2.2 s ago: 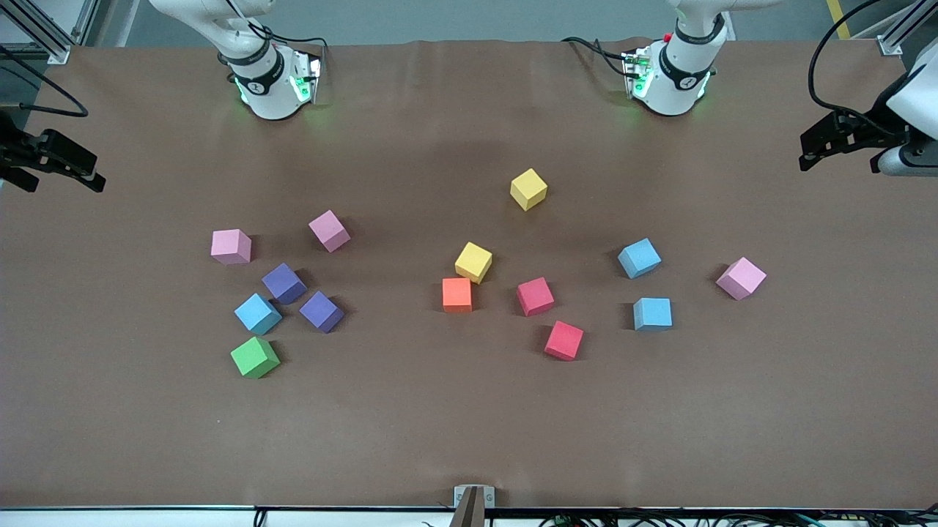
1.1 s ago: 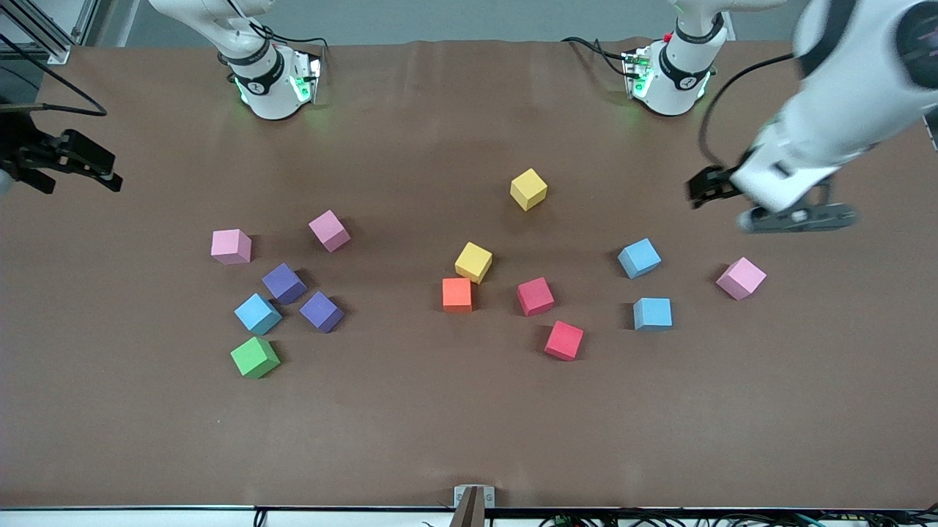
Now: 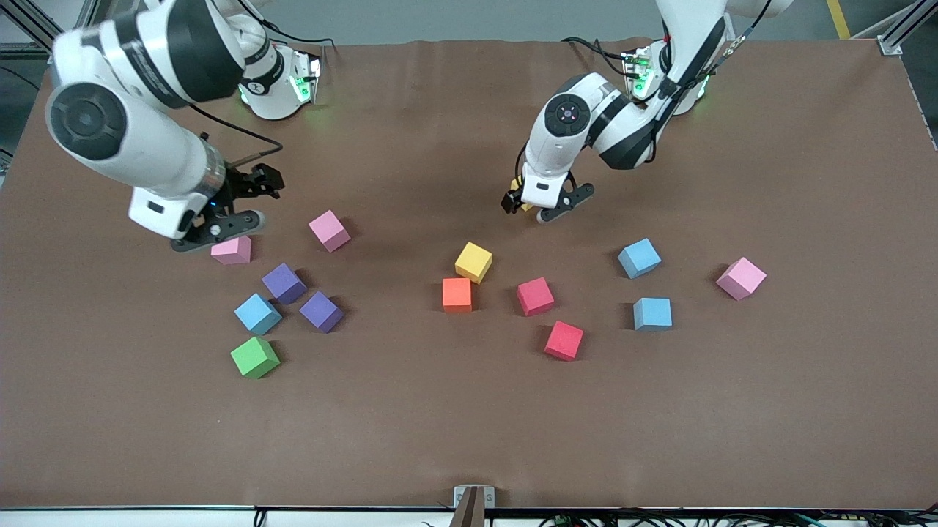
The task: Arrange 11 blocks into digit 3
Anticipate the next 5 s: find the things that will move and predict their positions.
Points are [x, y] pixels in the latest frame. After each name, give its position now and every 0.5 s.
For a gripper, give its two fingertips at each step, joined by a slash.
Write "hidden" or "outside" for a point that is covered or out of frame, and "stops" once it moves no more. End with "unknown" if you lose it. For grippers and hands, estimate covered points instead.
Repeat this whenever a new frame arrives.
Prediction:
yellow block: [529, 192] [521, 194] [513, 196] [505, 198] [477, 198] [474, 197] [477, 196] [478, 195] [478, 195] hidden [478, 195]
pink block: [328, 230] [328, 230] [328, 230] [328, 230] [332, 233] [333, 232] [338, 231] [349, 227] [381, 210] [411, 196] [430, 195]
robot's left gripper: [513, 209]/[544, 190] [516, 197]/[544, 178] [515, 197]/[541, 180] [490, 193]/[510, 188] [461, 192]/[482, 191] [465, 191]/[486, 192] [464, 190]/[489, 191] [460, 192]/[496, 191] [456, 209]/[495, 201] [461, 247]/[494, 228] [456, 263]/[480, 237]
robot's right gripper: [228, 211]/[277, 193] [263, 222]/[302, 198] [289, 218]/[321, 192] [296, 226]/[326, 201] [303, 235]/[333, 211] [312, 238]/[339, 215] [321, 236]/[335, 220] [336, 233]/[344, 214] [374, 217]/[377, 198] [404, 201]/[405, 182] [425, 203]/[427, 184]

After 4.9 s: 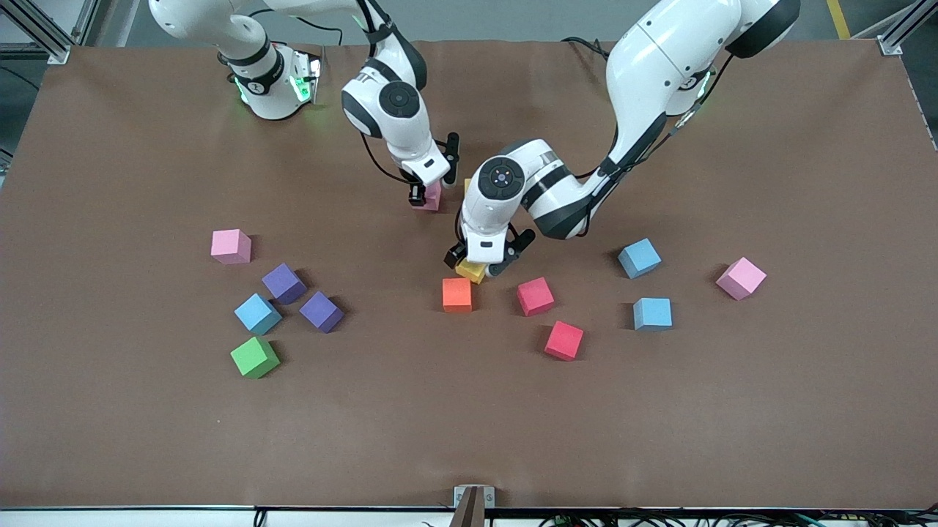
pink block: [427, 195] [437, 196] [447, 195] stops
yellow block: [473, 262] [473, 264] [471, 267] [474, 270] [487, 254] [504, 233] [508, 211] [505, 196] stops
robot's left gripper: [456, 261]/[482, 236] [455, 265]/[479, 238] [462, 274]/[485, 246] [467, 275]/[480, 256] [488, 276]/[495, 255] [506, 246]/[505, 224] [512, 221]/[510, 200] [505, 207]/[504, 186] stops
robot's right gripper: [420, 202]/[422, 183] [433, 205]/[434, 186] [445, 203]/[446, 184] [448, 202]/[449, 183] [446, 204]/[448, 180] [439, 203]/[441, 170] [411, 206]/[420, 170] [331, 251]/[355, 215] [304, 293]/[332, 261] [301, 318]/[330, 288] [300, 325]/[328, 296]

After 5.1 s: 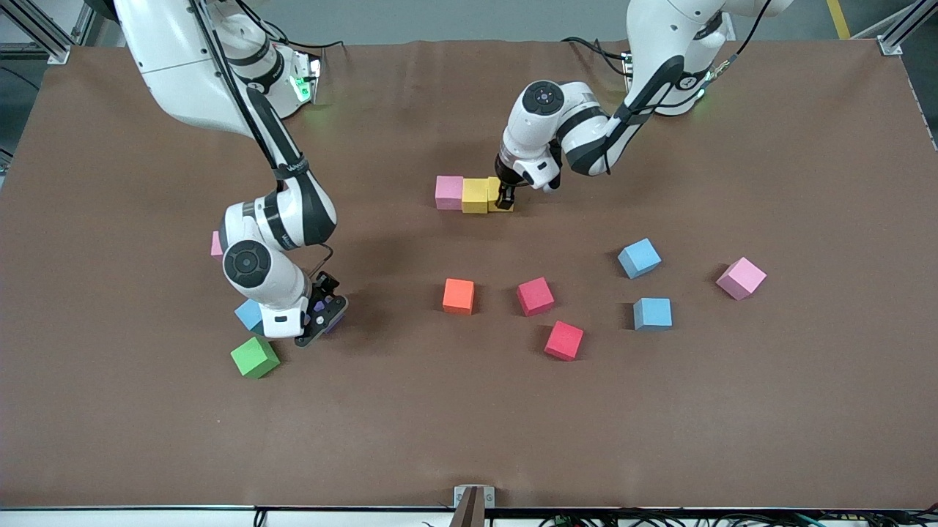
purple block: [321, 313] [326, 311] [352, 292] [402, 253] [424, 236] [437, 226] [447, 218] stops
robot's left gripper: [499, 205]/[501, 185] [499, 205]/[501, 185] [498, 210]/[501, 179] [498, 203]/[503, 172] [513, 211]/[517, 179] [539, 249]/[545, 212] [542, 308]/[547, 267] [534, 321]/[550, 284] [515, 321]/[534, 287] [497, 322]/[510, 286] [476, 319]/[476, 281]
robot's right gripper: [301, 325]/[329, 296] [312, 320]/[329, 302] [339, 296]/[358, 282] [397, 248]/[420, 242] [423, 227]/[444, 225] [435, 218]/[457, 216] [435, 217]/[457, 215] [435, 217]/[457, 215] [427, 217]/[463, 215] [383, 234]/[423, 231] [290, 288]/[329, 269]

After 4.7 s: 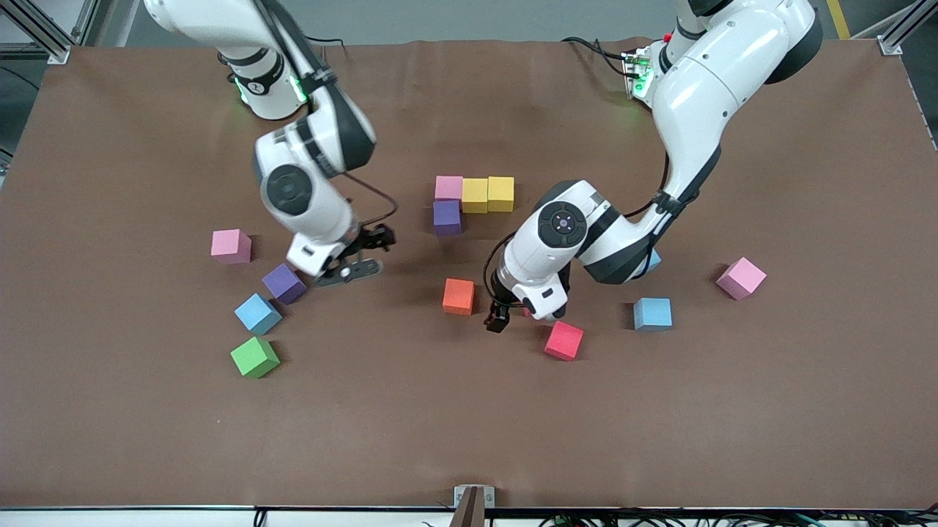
orange block: [459, 296] [459, 296] [459, 296] [459, 296] [459, 296] [467, 300] [491, 314] [512, 325] [520, 315] [527, 305] [532, 294]
green block: [255, 357] [255, 357] [255, 357] [255, 358] [255, 359] [265, 356] [296, 341] [328, 325] [366, 301] [403, 278] [436, 257]
robot's left gripper: [488, 323]/[494, 285] [464, 315]/[461, 279] [461, 317]/[459, 280] [459, 316]/[458, 280] [459, 312]/[458, 280] [459, 314]/[459, 290] [485, 335]/[483, 309] [516, 344]/[512, 316] [531, 340]/[527, 311] [536, 321]/[534, 292] [536, 309]/[535, 280]
robot's right gripper: [344, 258]/[384, 248] [261, 311]/[299, 287] [238, 350]/[270, 320] [230, 365]/[262, 335] [234, 366]/[266, 338] [246, 365]/[269, 346] [256, 359]/[277, 343] [320, 316]/[344, 304] [397, 267]/[420, 262] [415, 258]/[438, 255] [425, 251]/[448, 249]

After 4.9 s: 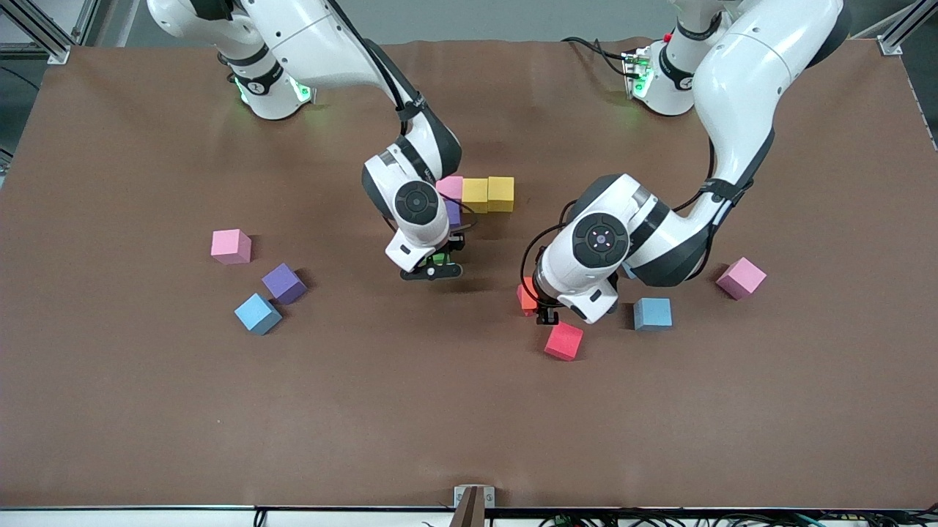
orange block: [533, 296] [524, 284] [514, 273] [509, 266] [510, 265] [512, 267] [514, 269] [509, 268] [501, 268] [498, 268] [491, 266]
green block: [435, 258] [439, 253] [443, 247] [446, 244] stops
robot's left gripper: [537, 310]/[536, 282] [526, 298]/[527, 270] [511, 287]/[510, 261] [510, 280]/[510, 255] [510, 280]/[510, 254] [511, 280]/[510, 254] [515, 284]/[514, 258] [509, 283]/[508, 257] [501, 284]/[500, 258] [498, 285]/[498, 259] [491, 279]/[492, 255]
robot's right gripper: [424, 252]/[447, 250] [428, 249]/[451, 248] [433, 245]/[455, 244] [434, 242]/[456, 241] [435, 242]/[457, 241] [424, 235]/[461, 234] [368, 251]/[410, 252] [269, 296]/[311, 283] [212, 323]/[247, 295] [227, 320]/[257, 292] [233, 322]/[263, 294]

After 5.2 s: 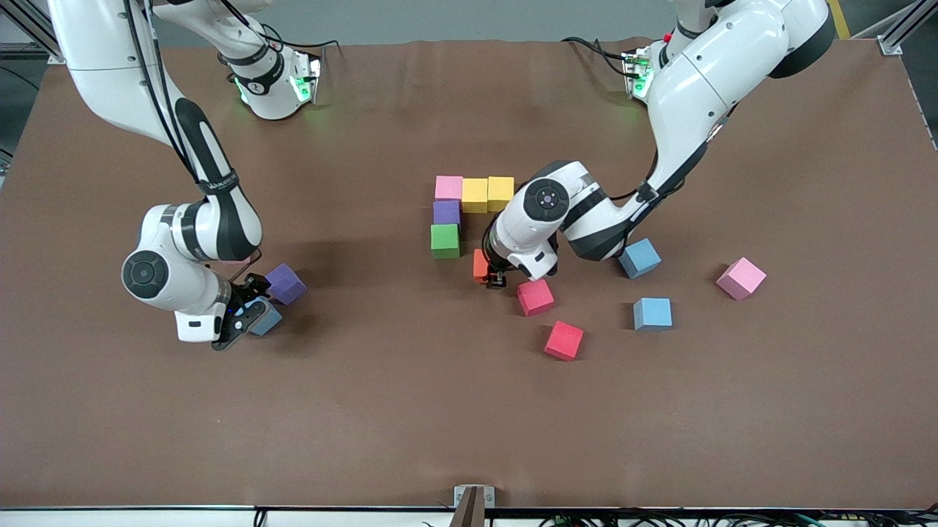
orange block: [488, 265] [484, 259] [481, 253] [478, 247] [471, 240] stops
light blue block: [258, 313] [259, 314] [260, 315] [263, 316] [301, 319] [371, 302] [392, 295] [412, 289] [430, 283] [436, 278] [439, 273]
robot's left gripper: [487, 279]/[487, 255] [479, 270]/[478, 248] [479, 262]/[478, 240] [475, 258]/[476, 237] [469, 252]/[470, 230] [469, 252]/[470, 230] [472, 255]/[474, 222] [478, 254]/[479, 220] [515, 270]/[516, 233] [537, 303]/[551, 268] [533, 310]/[557, 282]
robot's right gripper: [233, 323]/[263, 296] [241, 326]/[271, 299] [246, 327]/[272, 305] [256, 326]/[275, 308] [289, 324]/[311, 307] [358, 295]/[383, 286] [396, 287]/[421, 283] [416, 281]/[440, 279] [422, 278]/[446, 277] [426, 275]/[450, 274] [430, 270]/[454, 270]

